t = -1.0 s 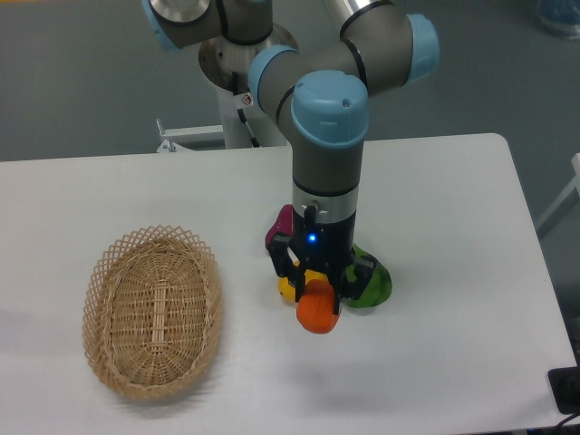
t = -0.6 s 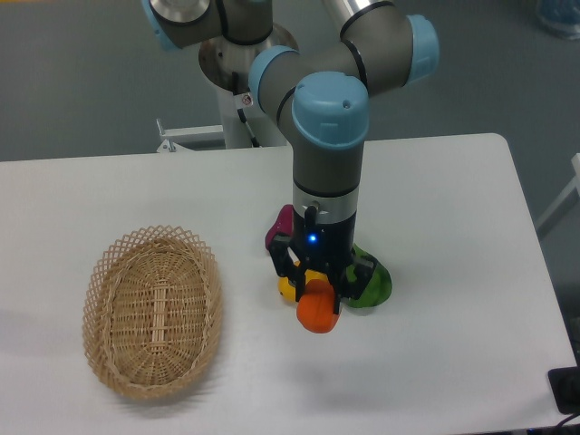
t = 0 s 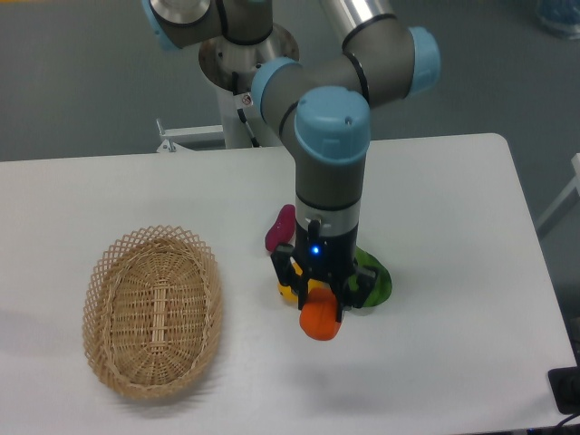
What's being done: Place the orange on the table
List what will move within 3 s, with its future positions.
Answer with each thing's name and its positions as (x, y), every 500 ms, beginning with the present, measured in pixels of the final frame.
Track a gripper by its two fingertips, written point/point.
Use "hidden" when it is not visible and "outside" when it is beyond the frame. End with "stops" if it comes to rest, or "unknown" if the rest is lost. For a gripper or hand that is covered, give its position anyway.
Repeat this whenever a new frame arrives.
orange fruit: (320, 314) (330, 351) (308, 356) (302, 353) stops
gripper: (337, 315)/(304, 305) (350, 350)/(318, 345) (322, 357)/(294, 351) (312, 358)/(285, 351) (317, 358)/(279, 348) (327, 357)/(276, 345) (370, 358)/(310, 351)

